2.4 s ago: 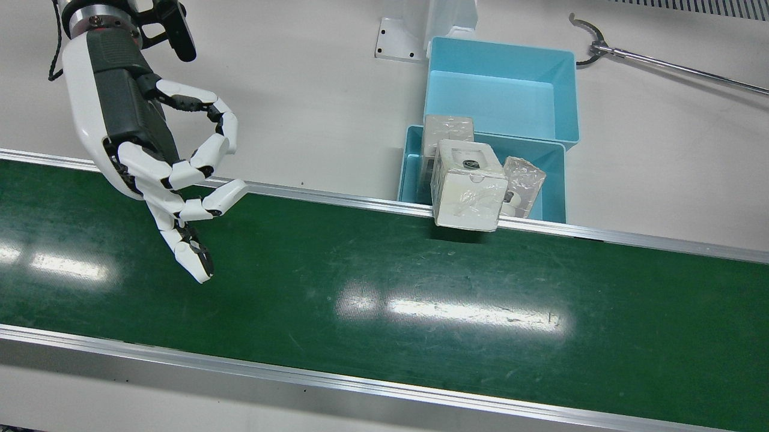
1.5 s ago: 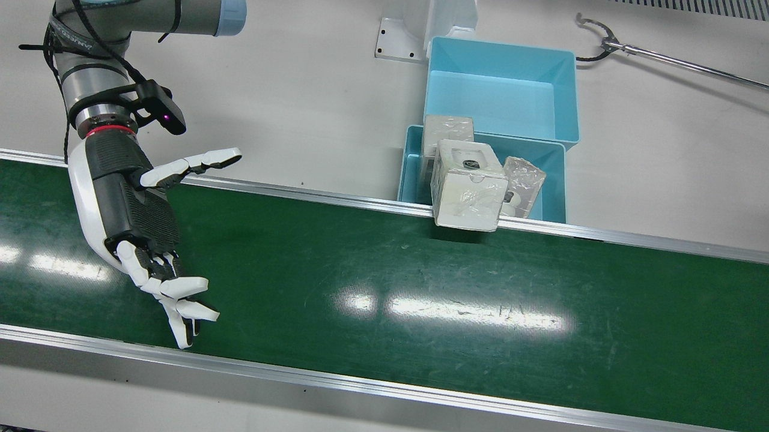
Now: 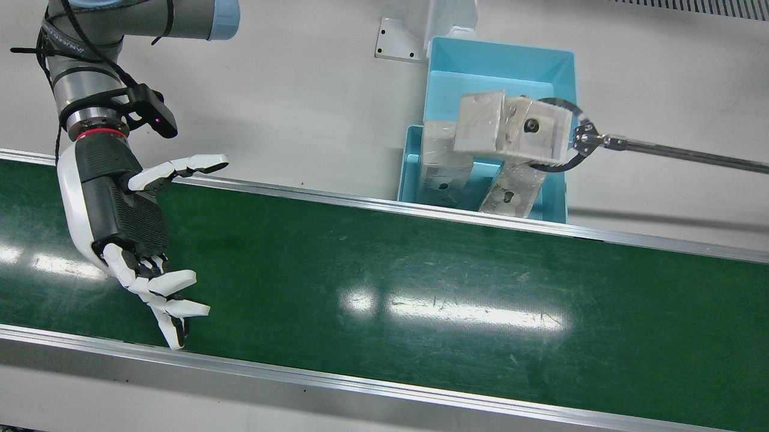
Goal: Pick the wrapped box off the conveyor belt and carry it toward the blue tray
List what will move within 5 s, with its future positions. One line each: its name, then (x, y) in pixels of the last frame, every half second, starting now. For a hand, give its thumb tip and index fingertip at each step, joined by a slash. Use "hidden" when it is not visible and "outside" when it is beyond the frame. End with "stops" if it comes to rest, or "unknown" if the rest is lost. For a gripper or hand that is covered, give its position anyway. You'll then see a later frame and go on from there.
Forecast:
large wrapped white box: hidden hidden hidden hidden hidden hidden (756, 331) (742, 324) (728, 319) (715, 316) (700, 313)
small wrapped white box: (513, 127) (501, 119) (488, 110) (478, 103) stops
small wrapped white box: (445, 163) (449, 159) (453, 155) (461, 146) (483, 119) (505, 93) (518, 77) stops
small wrapped white box: (513, 192) (513, 192) (513, 192) (513, 192) (513, 192) (513, 192) (513, 192) (513, 192) (508, 190) (496, 186) (489, 173)
metal reacher tool: (652, 148) (638, 148) (624, 149) (614, 152) (621, 161) (628, 170) (635, 175) (642, 175) (643, 173) (634, 168) (633, 152)
five-fingered robot hand: (227, 160)/(195, 277) (225, 161)/(192, 276) (224, 162)/(189, 275) (222, 163)/(187, 275) (218, 163)/(182, 276) (215, 162)/(178, 278) (211, 161)/(173, 278) (206, 159)/(168, 277) stops

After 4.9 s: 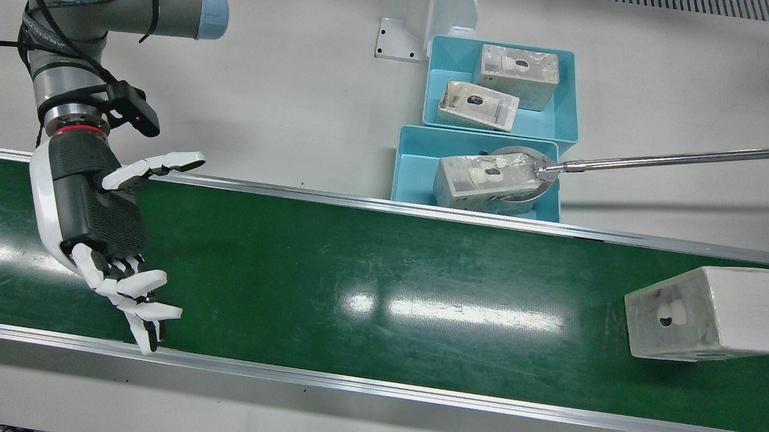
large wrapped white box: (704, 313) (683, 310) (661, 306) (638, 303) (610, 299) (582, 295) (555, 291) (531, 287) (504, 283) (476, 279) (449, 276)
small wrapped white box: (487, 182) (500, 135) (514, 87) (525, 49) stops
metal reacher tool: (627, 163) (657, 109) (687, 54) (709, 15) (700, 36) (690, 57) (682, 73) stops
five-fingered robot hand: (204, 158)/(166, 277) (208, 157)/(171, 276) (211, 156)/(176, 275) (214, 155)/(180, 275) (212, 155)/(178, 274) (210, 156)/(177, 274) (215, 161)/(182, 274) (245, 186)/(218, 279) (264, 188)/(240, 279) (273, 186)/(251, 280) (272, 187)/(252, 284)

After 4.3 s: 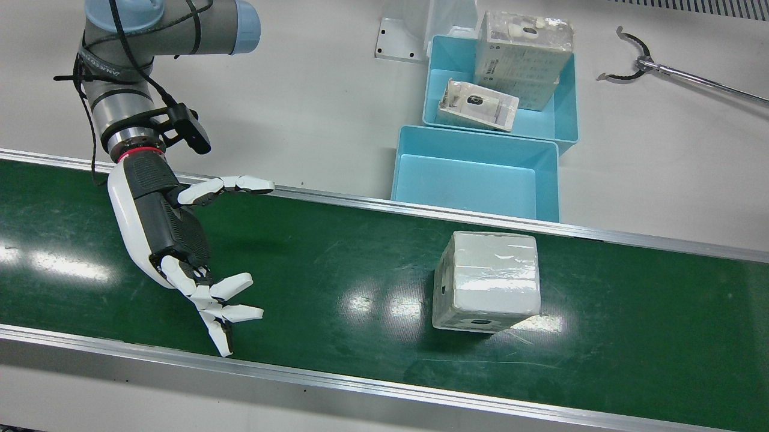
large wrapped white box: (487, 281) (460, 277) (433, 274) (417, 272) (394, 269) (363, 265) (331, 261) (307, 258) (289, 255) (277, 245) (294, 205)
five-fingered robot hand: (273, 186)/(251, 278) (272, 187)/(252, 282) (272, 187)/(252, 286) (272, 184)/(254, 287) (273, 185)/(255, 287) (274, 190)/(256, 286) (276, 195)/(257, 286) (276, 197)/(257, 286) (276, 198)/(256, 287) (274, 189)/(258, 278) (270, 146)/(266, 230)

